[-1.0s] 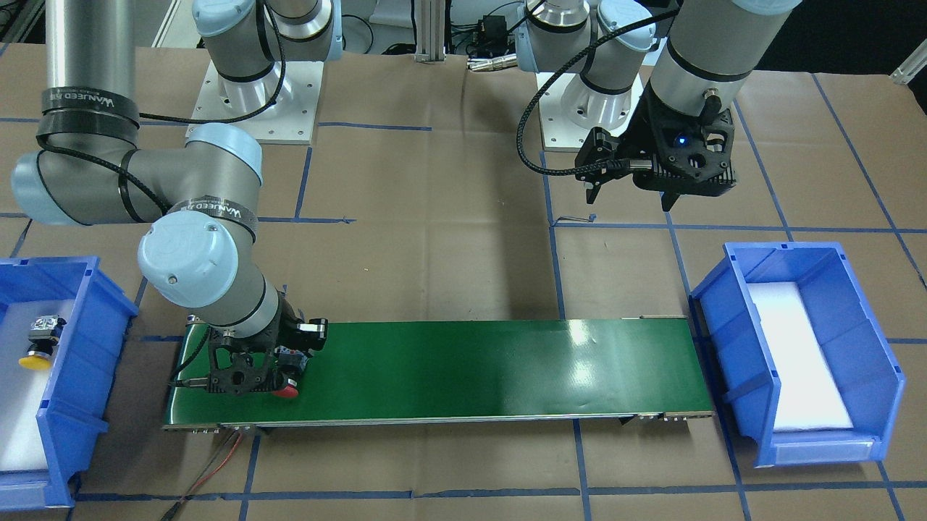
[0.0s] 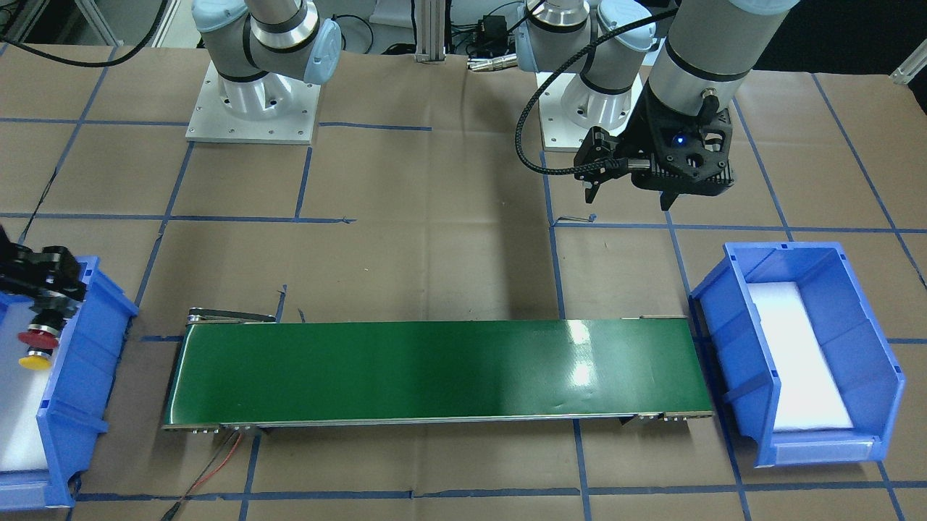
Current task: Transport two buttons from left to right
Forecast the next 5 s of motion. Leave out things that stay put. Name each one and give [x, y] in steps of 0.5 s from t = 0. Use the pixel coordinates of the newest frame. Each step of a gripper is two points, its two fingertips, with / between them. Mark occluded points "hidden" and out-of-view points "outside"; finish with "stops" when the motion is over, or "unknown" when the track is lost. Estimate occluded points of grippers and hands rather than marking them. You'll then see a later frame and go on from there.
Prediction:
red push button: [45, 323] hidden hidden hidden [14, 404] [19, 405] stops
robot's right gripper: [69, 293]/[38, 296] outside outside [17, 375]/outside [34, 378]/[6, 384] [48, 383]/[12, 392] [48, 378]/outside [3, 341]/outside [15, 270]/outside [158, 245]/[77, 245] [252, 193]/[178, 192]

